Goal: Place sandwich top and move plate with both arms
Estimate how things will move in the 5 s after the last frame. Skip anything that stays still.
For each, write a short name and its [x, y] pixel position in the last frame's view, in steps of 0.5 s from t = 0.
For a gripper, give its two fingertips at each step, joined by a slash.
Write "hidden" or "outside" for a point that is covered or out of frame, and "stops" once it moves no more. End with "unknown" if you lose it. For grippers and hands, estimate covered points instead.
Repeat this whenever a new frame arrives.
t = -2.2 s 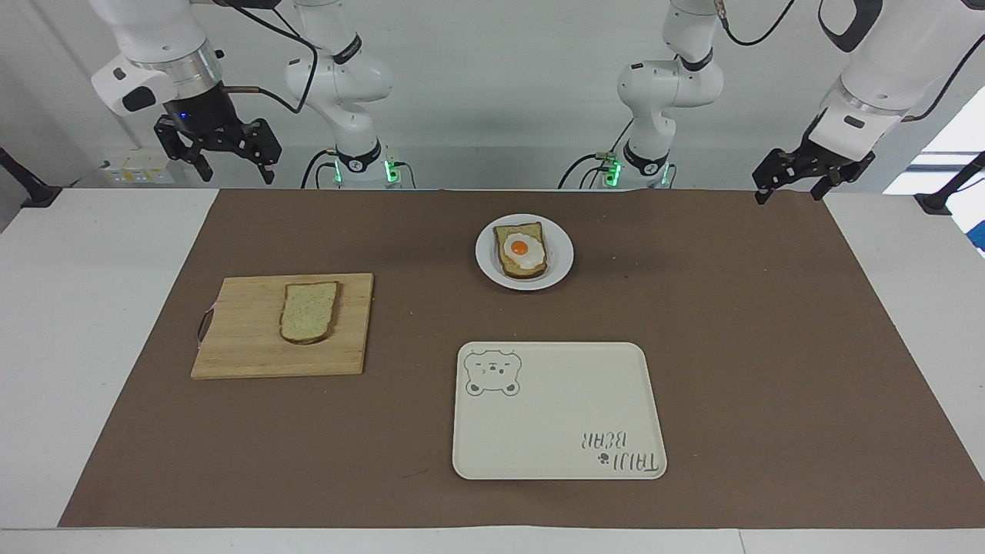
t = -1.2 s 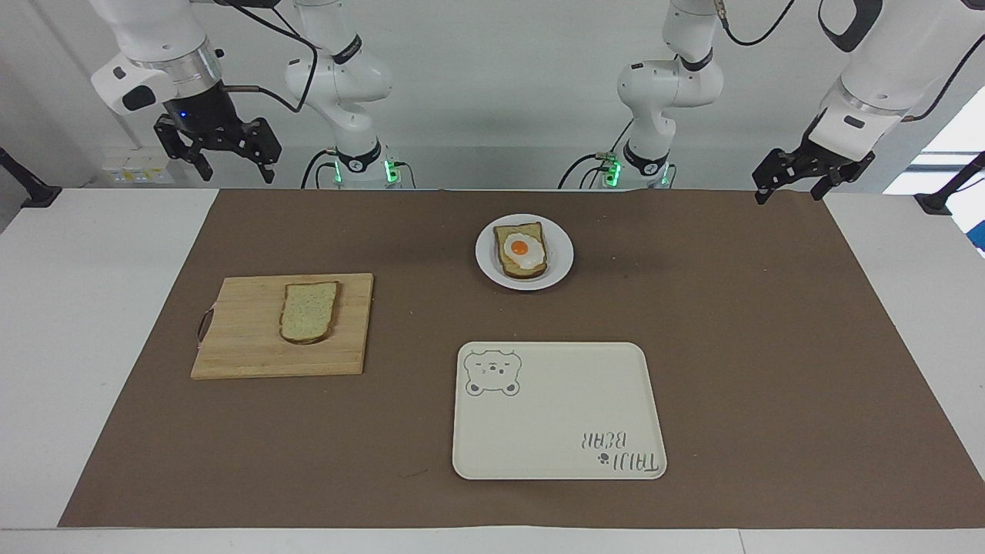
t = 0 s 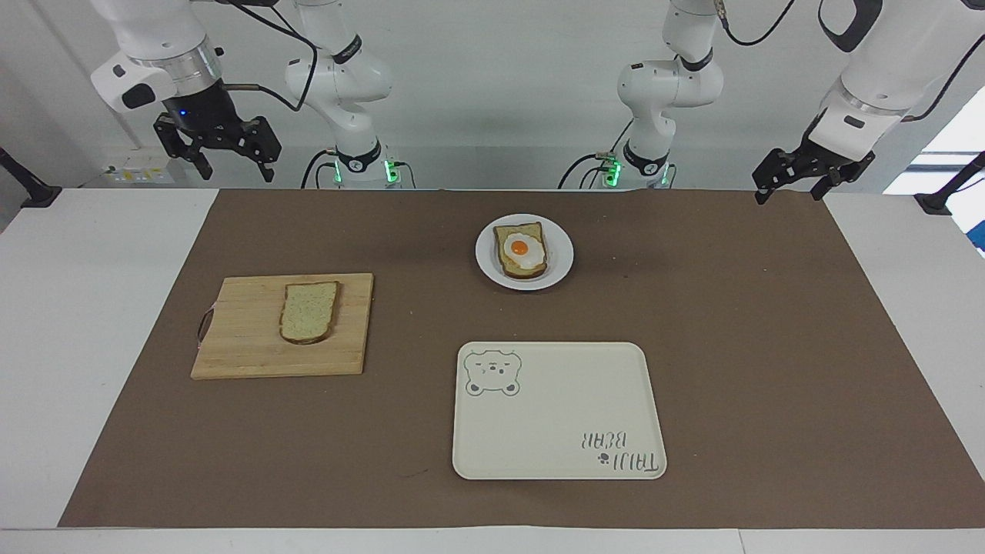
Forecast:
robot's right gripper: [210, 175]/[268, 178] [210, 175]/[268, 178] [210, 175]/[268, 178] [211, 175]/[268, 178] [211, 175]/[268, 178] [198, 189]/[255, 190] [211, 235]/[266, 232] [226, 295]/[276, 285] [249, 329]/[294, 314] [256, 338]/[297, 319] [259, 333]/[298, 318]

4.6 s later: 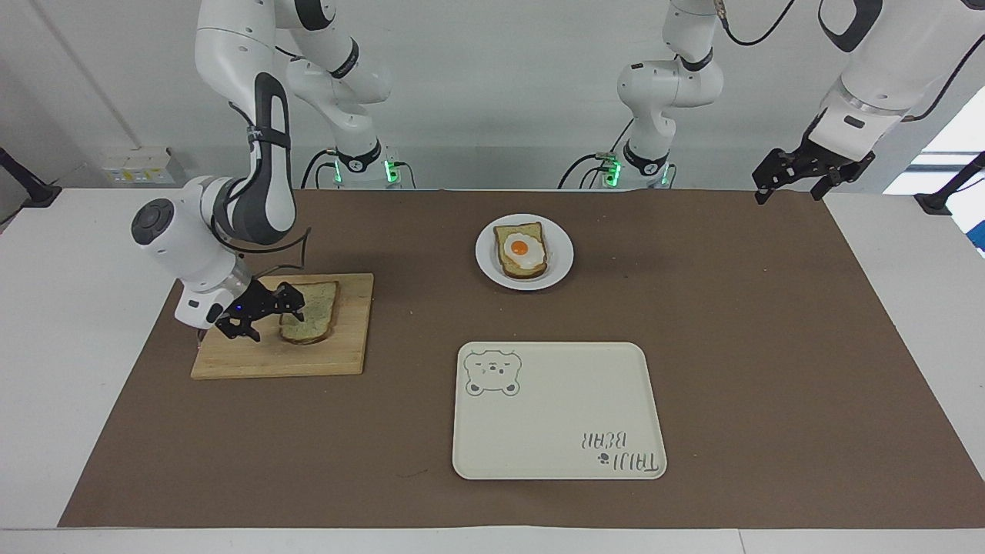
plain bread slice: [309, 311] [309, 311] [309, 311] [310, 311] [311, 311] [311, 311] [311, 311] [316, 300] [334, 281] [362, 266] [403, 256]
robot's right gripper: [260, 337]/[300, 319] [259, 332]/[299, 318] [265, 331]/[303, 319] [284, 330]/[301, 325] [289, 328]/[294, 327] [290, 328]/[293, 327] [291, 326]/[294, 325] [291, 313]/[294, 312] [306, 290]/[309, 289] [340, 278]/[343, 277] [383, 269]/[386, 268]

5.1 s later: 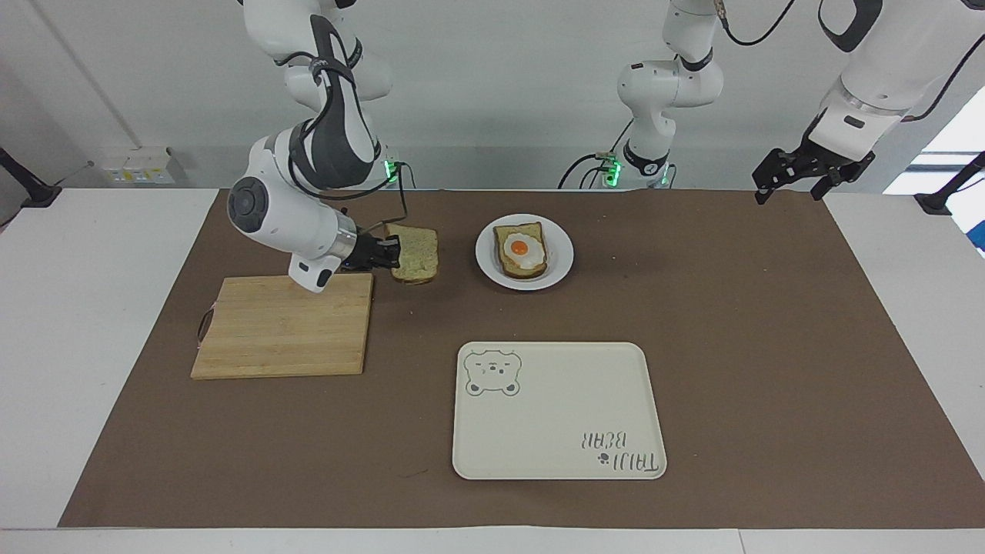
plain bread slice: [413, 252] [454, 244] [494, 232] [522, 232] [529, 234] [529, 239] stops
robot's left gripper: [762, 199]/[814, 195] [762, 199]/[814, 195] [762, 199]/[814, 195] [762, 199]/[814, 195] [762, 199]/[814, 195] [762, 199]/[814, 195] [762, 199]/[814, 195] [763, 199]/[814, 195] [762, 199]/[814, 195] [761, 198]/[812, 194] [714, 216]/[761, 217]
robot's right gripper: [393, 266]/[396, 265] [435, 255]/[438, 254] [474, 243]/[478, 242] [506, 240]/[510, 239] [513, 240]/[516, 239] [511, 252]/[513, 251] [505, 254]/[518, 251] [485, 261]/[522, 250] [445, 276]/[486, 266] [386, 265]/[431, 259] [327, 251]/[375, 251]

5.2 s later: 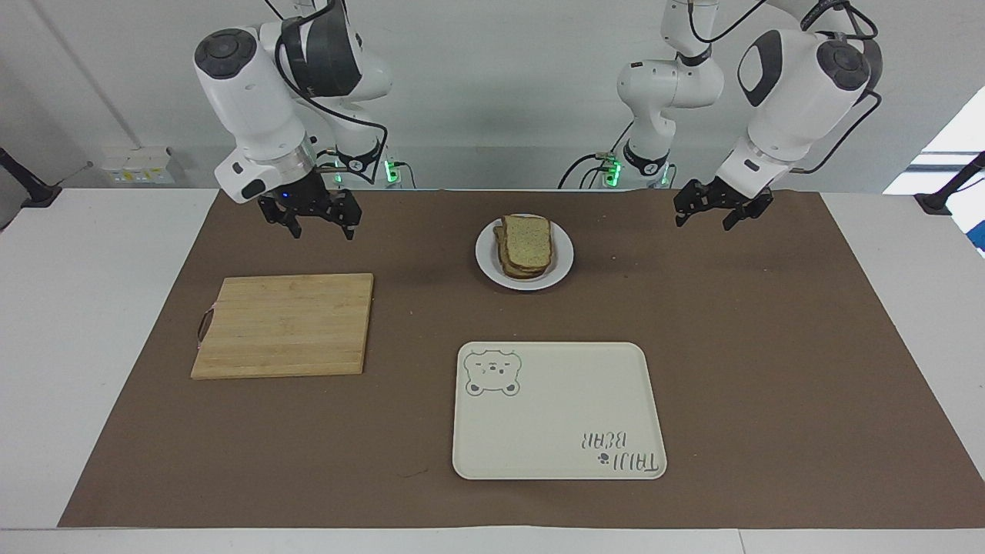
plain bread slice: [528, 242] [528, 242] [528, 242] [528, 242] [528, 242] [529, 242] [529, 243] [529, 244] [535, 247] [545, 254] [556, 264]
white round plate: [525, 252] [525, 252] [525, 252] [525, 252] [525, 252] [525, 252] [524, 252] [522, 251] [528, 256] [537, 263] [547, 272]
egg-topped bread slice: [520, 251] [520, 251] [520, 251] [520, 251] [520, 251] [520, 251] [520, 251] [519, 251] [524, 255] [532, 261] [542, 270]
fried egg: hidden hidden hidden hidden hidden hidden hidden hidden [529, 255] [536, 260] [547, 268]
robot's left gripper: [685, 222]/[728, 225] [640, 231]/[678, 242] [595, 239]/[624, 251] [576, 240]/[603, 255] [566, 237]/[589, 255] [554, 236]/[573, 252] [553, 249]/[558, 252] [555, 250]/[556, 251] [559, 252]/[560, 253] [574, 258]/[574, 259] [597, 281]/[598, 283]
robot's right gripper: [303, 236]/[352, 238] [260, 214]/[309, 219] [225, 185]/[278, 193] [204, 158]/[258, 165] stops

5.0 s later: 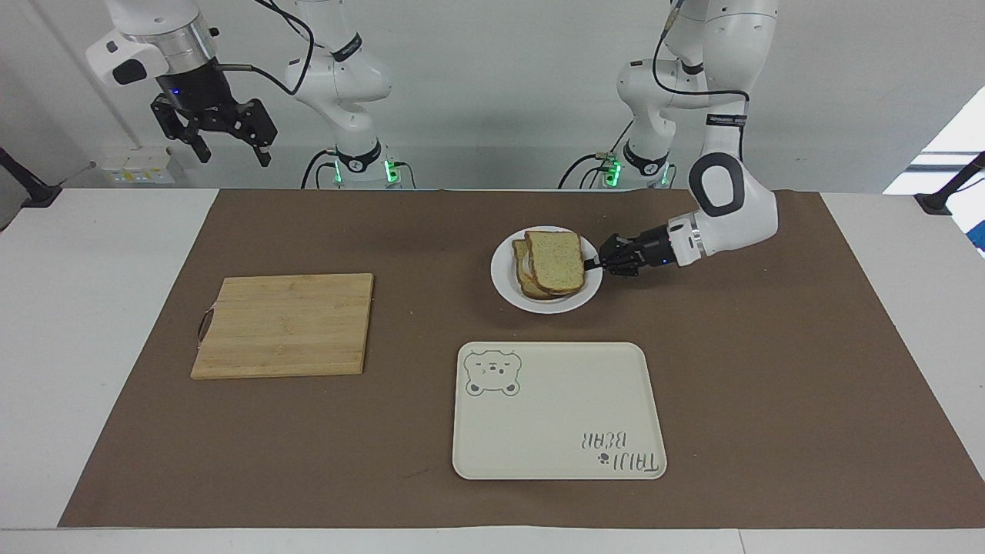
plain bread slice: [556, 262] [564, 288] [565, 348] [560, 364] [559, 376] stops
white round plate: [546, 269] [555, 297] [556, 356] [550, 372] [550, 382] stops
egg-topped bread slice: [542, 268] [549, 294] [549, 353] [545, 369] [546, 379] stops
fried egg: [546, 266] [553, 293] [554, 351] [550, 367] [550, 378] stops
robot's left gripper: [596, 279]/[597, 280] [599, 312]/[600, 313] [599, 354]/[600, 355] [591, 365]/[592, 366] [591, 376]/[594, 378] [614, 371]/[628, 385] [654, 354]/[686, 367] [703, 338]/[748, 343] [751, 266]/[804, 266] [789, 220]/[842, 218] [768, 221]/[822, 220]

